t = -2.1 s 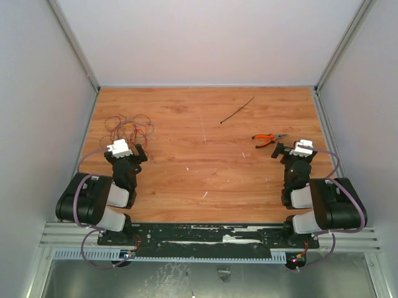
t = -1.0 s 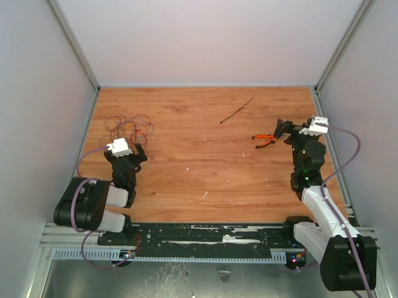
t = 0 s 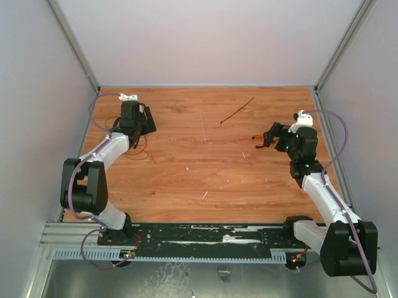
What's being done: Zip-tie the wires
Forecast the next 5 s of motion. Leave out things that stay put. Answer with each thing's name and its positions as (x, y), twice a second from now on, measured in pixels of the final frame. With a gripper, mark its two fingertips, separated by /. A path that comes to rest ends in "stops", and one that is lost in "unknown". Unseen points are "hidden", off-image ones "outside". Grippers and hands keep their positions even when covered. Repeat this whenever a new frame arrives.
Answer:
left gripper: (126, 115)/(149, 109) (132, 117)/(151, 113) (138, 120)/(154, 117) (139, 120)/(154, 117) (139, 122)/(155, 119) (140, 126)/(153, 124) (143, 129)/(153, 127) (142, 122)/(153, 119) (137, 108)/(153, 103) (135, 110)/(151, 105) (135, 120)/(148, 115)
right gripper: (266, 134)/(277, 124) (265, 134)/(276, 123) (264, 133)/(276, 122) (263, 133)/(275, 121) (263, 133)/(275, 122) (263, 133)/(275, 122) (263, 133)/(275, 122) (257, 133)/(270, 122) (244, 133)/(260, 121) (239, 133)/(256, 121) (240, 134)/(256, 121)

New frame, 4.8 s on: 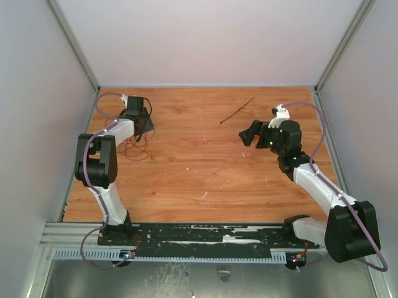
long red wire: (132, 134) (132, 134) (132, 134) (132, 130) (137, 121) (143, 112) (143, 111) (142, 110) (143, 104) (149, 91) (162, 73)
yellow wire: (129, 135) (129, 135) (129, 135) (129, 133) (138, 133) (147, 134) (147, 136) (147, 136) (151, 133) (158, 127) (163, 123)
tangle of red, blue and dark wires: (130, 135) (130, 135) (130, 135) (130, 134) (135, 134) (142, 134) (142, 136) (142, 136) (146, 133) (155, 126) (161, 121)
left gripper: (133, 118)/(148, 112) (137, 122)/(148, 119) (142, 122)/(147, 120) (137, 98)/(141, 97) (137, 59)/(140, 60) (140, 25)/(142, 28) (139, 23)/(141, 26) (134, 22)/(136, 26) (122, 25)/(125, 30) (111, 30)/(114, 34) (104, 34)/(107, 37)
right gripper: (240, 133)/(256, 121) (241, 134)/(256, 121) (241, 134)/(256, 121) (226, 140)/(241, 125) (198, 131)/(212, 114) (167, 116)/(179, 97) (153, 121)/(164, 107) (145, 120)/(152, 113) (152, 101)/(153, 99) (164, 66)/(165, 65) (172, 44)/(173, 42)

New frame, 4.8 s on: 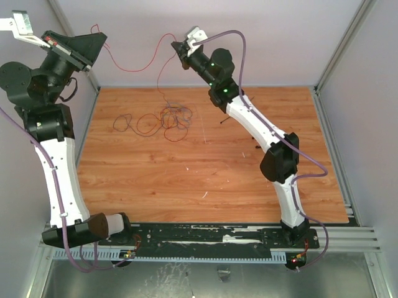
long red wire: (153, 83) (179, 55) (200, 49) (222, 80) (257, 109) (282, 124) (231, 154) (223, 161) (223, 160) (225, 161) (231, 163)
left gripper: (104, 34)/(107, 37) (105, 34)/(108, 37) (110, 41)/(113, 45) (134, 67)/(137, 71) (176, 91)/(178, 95) (206, 102)/(208, 106) (184, 145)/(185, 148) (167, 146)/(168, 149) (161, 151)/(162, 154) (157, 154)/(157, 157) (155, 154)/(155, 156)
right gripper: (172, 44)/(173, 42) outside outside (276, 45)/(279, 44) (310, 86)/(314, 85) (315, 100)/(319, 100) (248, 134)/(251, 131) (239, 143)/(247, 129) (248, 156)/(259, 150) (258, 168)/(269, 171) (264, 167)/(273, 170)

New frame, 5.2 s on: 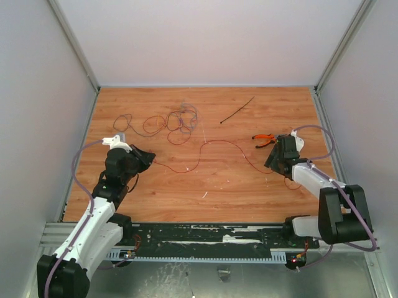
long red wire: (233, 164) (234, 160) (242, 168) (235, 167) (231, 165) (228, 164) (232, 162) (239, 161) (245, 161) stops
left gripper: (155, 154)/(155, 156) (155, 156)/(155, 158) (152, 158)/(152, 161) (140, 166)/(140, 168) (134, 167)/(134, 170) (129, 167)/(129, 170) (122, 160)/(127, 163) (111, 146)/(126, 151) (104, 131)/(128, 137) (147, 118)/(162, 133) (145, 104)/(159, 103)
right gripper: (266, 166)/(274, 169) (271, 162)/(274, 165) (304, 164)/(307, 166) (304, 162)/(307, 164) (302, 158)/(304, 161) (299, 154)/(302, 157) (297, 149)/(303, 146) (296, 143)/(307, 130) (297, 137)/(313, 116) (288, 134)/(301, 110) (284, 134)/(296, 110)

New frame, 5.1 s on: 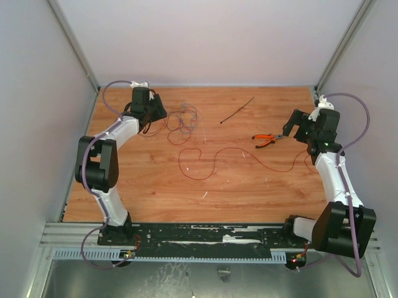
yellow wire: (164, 123) (164, 123) (162, 116) (156, 87) (145, 63) (144, 62) (144, 62) (141, 60) (133, 61) (137, 54) (148, 69)
left gripper: (144, 101)/(158, 96) (150, 108)/(157, 104) (152, 91)/(155, 90) (144, 33)/(146, 36) (134, 12)/(136, 14) (131, 8)/(133, 10) (129, 6)/(132, 9) (122, 5)/(124, 8) (110, 11)/(112, 14) (105, 23)/(107, 26) (106, 44)/(108, 46)
right gripper: (284, 133)/(295, 110) (283, 133)/(295, 110) (281, 133)/(294, 109) (243, 114)/(262, 104) (182, 104)/(198, 88) (161, 104)/(174, 91) (158, 105)/(168, 96) (165, 101)/(167, 98) (165, 89)/(167, 87) (169, 52)/(171, 50) (184, 61)/(186, 59)

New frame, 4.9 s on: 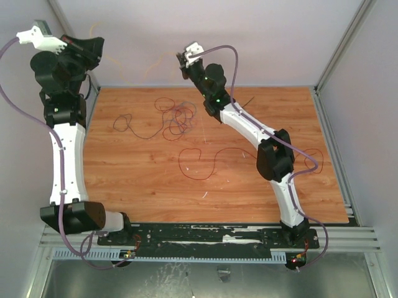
yellow wire: (142, 63) (181, 100) (207, 129) (228, 152) (230, 156) (229, 160) (231, 160) (231, 160) (219, 164) (213, 166) (213, 166)
left gripper: (101, 37)/(104, 40) (132, 80)/(134, 82) (161, 115)/(163, 117) (185, 144)/(186, 146) (185, 150)/(185, 152) (182, 158)/(182, 161) (179, 163)/(179, 166) (176, 164)/(176, 166) (175, 162)/(175, 165) stops
right gripper: (177, 55)/(178, 53) (224, 95)/(227, 93) (247, 117)/(250, 116) (267, 138)/(270, 138) (274, 155)/(277, 156) (275, 162)/(278, 163) (287, 158)/(289, 159) (291, 153)/(298, 155) (266, 158)/(277, 159) (248, 176)/(262, 176) (248, 190)/(259, 189)

